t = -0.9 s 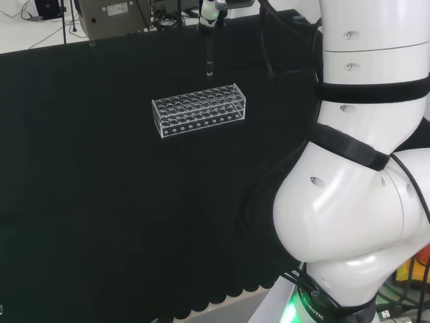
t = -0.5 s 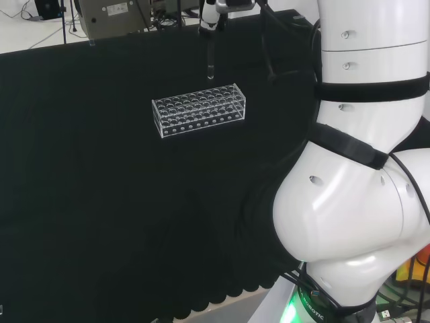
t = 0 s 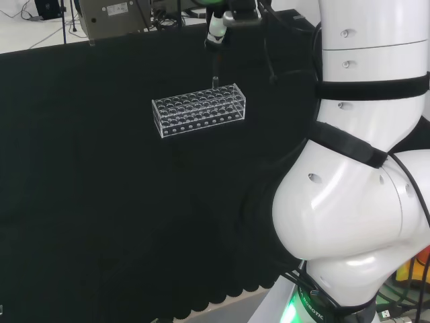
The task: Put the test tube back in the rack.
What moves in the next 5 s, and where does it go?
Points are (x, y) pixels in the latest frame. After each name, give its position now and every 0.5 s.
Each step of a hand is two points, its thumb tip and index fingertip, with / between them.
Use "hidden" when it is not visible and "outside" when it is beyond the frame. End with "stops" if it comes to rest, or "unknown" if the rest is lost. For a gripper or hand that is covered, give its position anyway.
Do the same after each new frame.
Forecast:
clear test tube: (216, 65) (215, 71) (215, 75) (214, 77) (215, 77) (215, 77) (216, 84) (215, 90) (213, 97) (212, 102) (212, 104)
white and black robot hand: (212, 49)/(218, 44) (212, 55)/(217, 50) (211, 59)/(217, 54) (211, 61)/(216, 57) (211, 61)/(216, 57) (211, 61)/(216, 57) (212, 68)/(217, 63) (211, 75)/(217, 70) (209, 82)/(214, 77) (207, 87)/(213, 82) (206, 90)/(212, 84)

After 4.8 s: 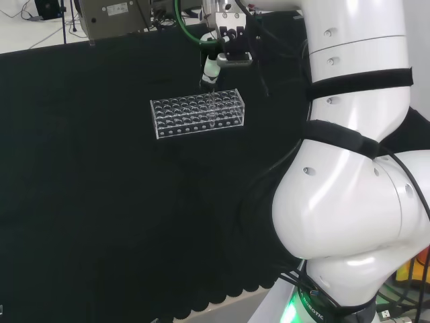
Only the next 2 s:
white and black robot hand: (207, 88)/(212, 83) (206, 92)/(211, 86) (204, 94)/(207, 86) (202, 95)/(197, 81) (199, 79)/(192, 59)

